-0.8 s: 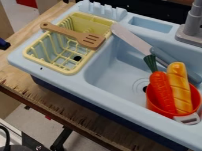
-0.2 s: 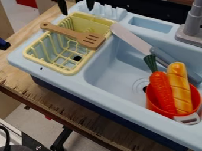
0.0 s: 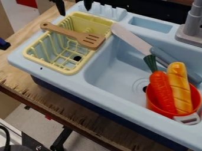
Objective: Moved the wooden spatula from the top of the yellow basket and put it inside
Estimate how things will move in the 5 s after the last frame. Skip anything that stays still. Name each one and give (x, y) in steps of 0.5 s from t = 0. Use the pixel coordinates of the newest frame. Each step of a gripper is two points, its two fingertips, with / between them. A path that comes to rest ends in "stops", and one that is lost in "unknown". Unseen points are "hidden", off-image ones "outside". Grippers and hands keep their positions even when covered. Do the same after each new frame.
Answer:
wooden slotted spatula: (77, 36) (77, 36) (77, 36) (77, 36) (77, 35) (74, 31) (67, 24) (65, 30) (64, 38) (70, 48) (72, 49)
black robot gripper: (64, 16)/(88, 11) (59, 23)/(83, 17) (58, 31)/(80, 23) (63, 40)/(79, 30) (65, 39)/(77, 32) (65, 34)/(73, 29) (60, 25)/(70, 21) (60, 25)/(72, 24) (61, 33)/(72, 34) (67, 42)/(78, 44) (64, 39)/(82, 40)

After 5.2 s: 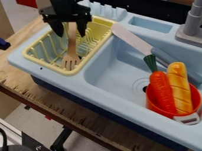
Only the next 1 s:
black robot gripper: (61, 37)/(82, 37) (56, 31)/(83, 30) (74, 41)/(105, 41)

